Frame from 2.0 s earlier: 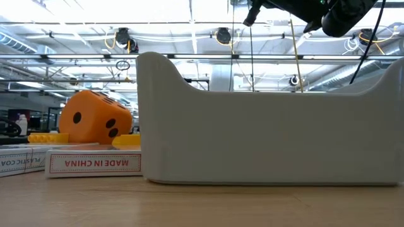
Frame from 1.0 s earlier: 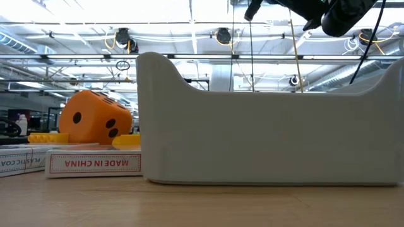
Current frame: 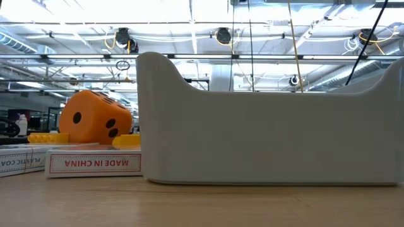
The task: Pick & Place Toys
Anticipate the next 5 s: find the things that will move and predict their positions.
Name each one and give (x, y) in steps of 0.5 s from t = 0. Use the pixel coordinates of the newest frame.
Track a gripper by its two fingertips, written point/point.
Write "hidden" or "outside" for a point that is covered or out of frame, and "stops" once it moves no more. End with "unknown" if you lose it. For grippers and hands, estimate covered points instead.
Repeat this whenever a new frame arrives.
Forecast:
green toy block: hidden hidden hidden hidden hidden hidden hidden hidden (221, 9) (224, 49) (226, 89)
robot's right gripper: outside outside outside outside outside outside outside outside/(213, 0) outside/(216, 7) (220, 33)/(220, 43) (223, 84)/(225, 91)

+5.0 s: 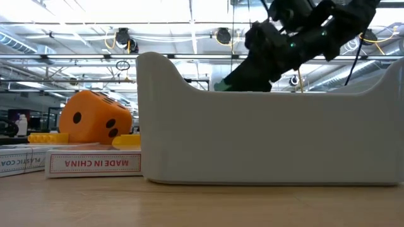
orange foam die: (95, 119) (95, 119) (95, 119) (95, 119) (95, 119) (95, 119) (95, 119) (95, 119) (95, 119) (97, 120) (102, 124)
robot's left gripper: outside outside outside outside outside outside (175, 19)/outside (107, 58)/(120, 39) (91, 86)/(108, 74) (90, 104)/(111, 94) (88, 119)/(109, 110)
robot's right gripper: (223, 84)/(225, 91) (224, 110)/(226, 116) (222, 113)/(224, 118) (221, 109)/(223, 116) (224, 61)/(225, 70) (275, 63)/(274, 71) (288, 53)/(288, 65) (271, 41)/(274, 56) (262, 44)/(264, 62) (263, 46)/(264, 63) (264, 48)/(264, 64)

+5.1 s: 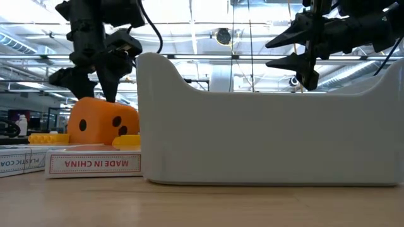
orange foam die: (104, 124) (107, 122) (110, 120) (114, 118) (144, 92) (127, 97) (86, 118) stops
yellow studded toy block: (49, 138) (49, 138) (49, 138) (49, 138) (49, 138) (34, 138) (17, 139) stops
blue toy block: hidden hidden hidden (76, 139) (73, 139) (72, 139) hidden (40, 139) stops
robot's left gripper: (89, 120)/(109, 111) (97, 118)/(104, 114) (104, 111)/(108, 107) (112, 95)/(112, 95) (141, 47)/(142, 47) (183, 46)/(183, 46) (163, 45)/(163, 45) (107, 25)/(107, 25) (80, 45)/(75, 35) (100, 60)/(84, 39) (106, 84)/(78, 64)

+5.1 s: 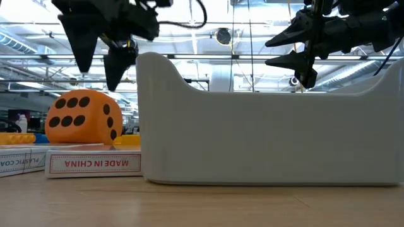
orange foam die: (84, 119) (86, 118) (91, 118) (105, 118) (105, 118) (98, 118) (96, 120) (100, 123) (107, 124) (112, 107) (143, 89)
robot's left gripper: (105, 89)/(78, 70) (96, 111)/(71, 92) (115, 116)/(95, 102) (117, 123)/(98, 106) (115, 120)/(103, 101) (106, 116)/(95, 98) (105, 115)/(97, 106) (113, 115)/(110, 109) (117, 114)/(117, 108) (116, 97)/(116, 91) (152, 66)/(154, 62)

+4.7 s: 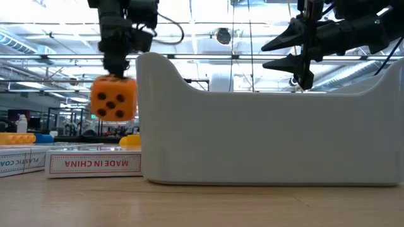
orange foam die: (114, 98) (158, 84) (193, 83) (200, 95) hidden hidden hidden hidden hidden hidden hidden
robot's left gripper: (122, 87)/(123, 81) (168, 65)/(169, 61) (193, 73)/(195, 70) (198, 87)/(200, 85) (203, 98)/(205, 97) (202, 105)/(204, 105) (203, 106)/(205, 106) (203, 106)/(205, 106) (202, 106)/(205, 106) (202, 106)/(206, 107) (198, 106)/(201, 106)

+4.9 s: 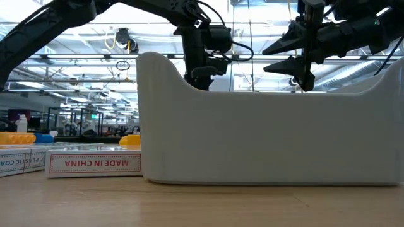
robot's left gripper: (199, 107)/(203, 107) (201, 62)/(206, 55) outside (168, 9)/outside (72, 75)/(75, 66) (33, 93)/(36, 95) (26, 102)/(26, 104) (22, 111)/(21, 111) (27, 120)/(27, 122) (19, 125)/(19, 127) (18, 135)/(19, 137)
robot's right gripper: (260, 55)/(262, 69) (260, 53)/(262, 68) (256, 34)/(257, 51) (256, 29)/(256, 45) (256, 18)/(255, 35) (246, 37)/(247, 54) (245, 33)/(246, 50) stops

